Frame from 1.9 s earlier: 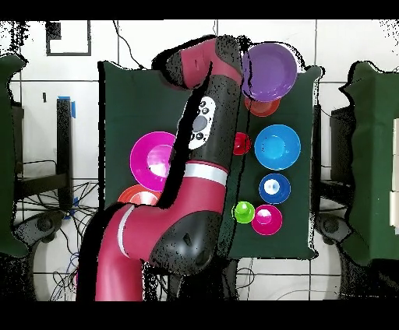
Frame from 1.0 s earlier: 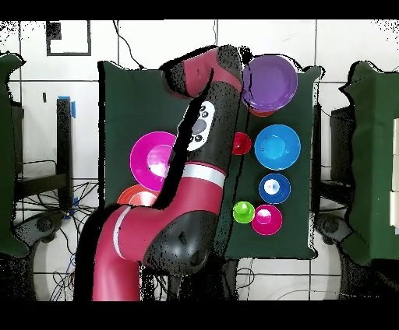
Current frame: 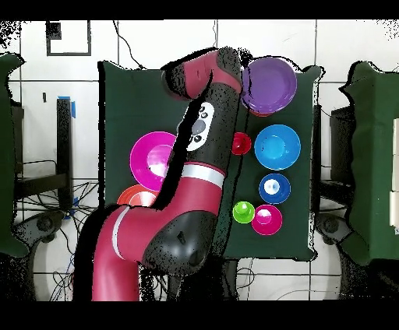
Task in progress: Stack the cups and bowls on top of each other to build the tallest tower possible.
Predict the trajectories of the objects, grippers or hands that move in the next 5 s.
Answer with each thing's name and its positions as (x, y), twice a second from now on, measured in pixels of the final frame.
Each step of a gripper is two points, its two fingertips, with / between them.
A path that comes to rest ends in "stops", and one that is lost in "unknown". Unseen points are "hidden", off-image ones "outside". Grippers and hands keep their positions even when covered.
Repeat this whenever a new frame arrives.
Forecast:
purple bowl: (269, 86) (270, 88) (271, 89) (270, 87) (272, 88) (274, 90) (271, 94) (270, 93) (269, 90) (270, 87) (269, 80)

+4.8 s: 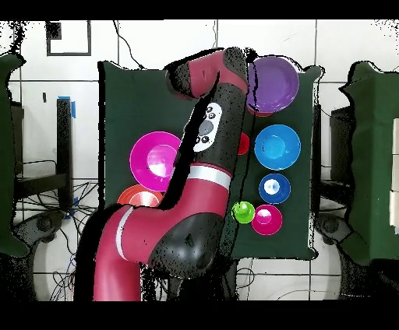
purple bowl: (271, 84) (265, 75) (261, 65) (261, 59) hidden hidden hidden hidden hidden hidden hidden
gripper: (238, 93)/(238, 93) (233, 94)/(244, 92) (233, 97)/(244, 94) (233, 98)/(244, 96) (233, 96)/(243, 94) (231, 96)/(242, 94) (228, 97)/(239, 94) (221, 100)/(231, 97) (220, 101)/(230, 97) (214, 114)/(224, 111) (197, 131)/(207, 128)

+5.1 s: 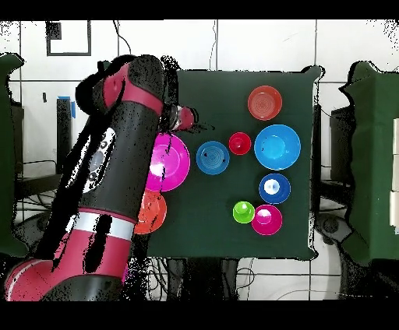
large magenta bowl: (160, 161) (160, 161) (160, 161) (160, 161) (160, 161) (160, 161) (160, 161) (160, 161) (156, 158) (153, 157) (152, 157)
gripper: (193, 132)/(203, 129) (162, 136)/(171, 137) (145, 140)/(154, 144) (147, 147)/(156, 151) (153, 148)/(161, 151) (151, 145)/(159, 149) (150, 149)/(158, 154) (146, 152)/(154, 157) (137, 154)/(145, 159) (133, 154)/(141, 159) (133, 153)/(140, 158)

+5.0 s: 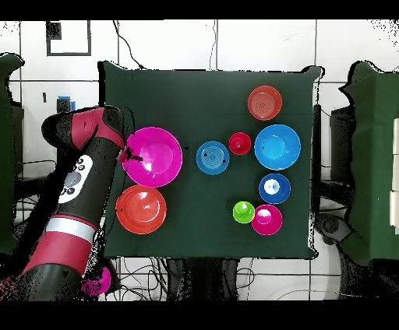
gripper: (133, 153)/(140, 159) (132, 149)/(139, 155) (124, 146)/(132, 152) (116, 140)/(125, 146) (115, 133)/(123, 139) (118, 133)/(127, 139) (121, 136)/(129, 141) (122, 135)/(131, 141) (127, 136)/(135, 141) (134, 138)/(138, 141) (140, 138)/(140, 138)

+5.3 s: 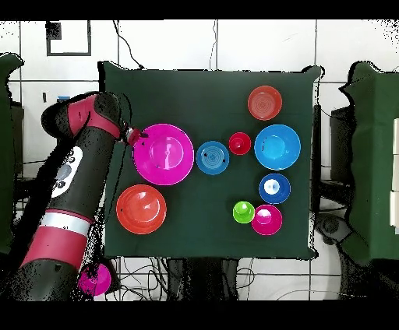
large magenta bowl: (163, 154) (168, 154) (171, 150) (178, 142) (201, 132) (219, 124) (232, 113) (246, 99) (259, 81) (258, 81) (252, 83)
gripper: (144, 135)/(144, 135) (150, 132)/(150, 132) (150, 130)/(150, 130) (159, 118)/(159, 118) (184, 106)/(184, 106) (199, 98)/(199, 98) (205, 94)/(205, 94) (214, 81)/(214, 81) (227, 62)/(227, 62) (226, 61)/(226, 61) (219, 70)/(219, 70)

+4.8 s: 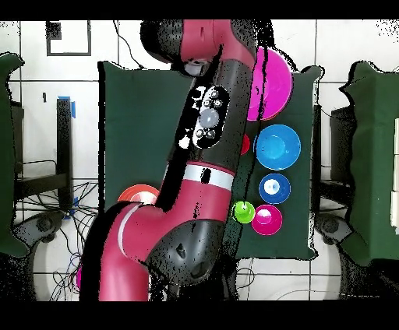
large magenta bowl: (255, 83) (246, 83) (247, 83) (251, 86) (256, 90) (262, 88) (264, 85) (270, 84) (282, 83) (287, 88) (285, 96)
gripper: (223, 68)/(223, 68) (214, 70)/(214, 70) (215, 69)/(215, 69) (219, 72)/(219, 72) (223, 76)/(223, 76) (230, 75)/(230, 75) (230, 73)/(230, 73) (236, 72)/(236, 72) (245, 72)/(245, 72) (250, 75)/(250, 75) (249, 85)/(249, 85)

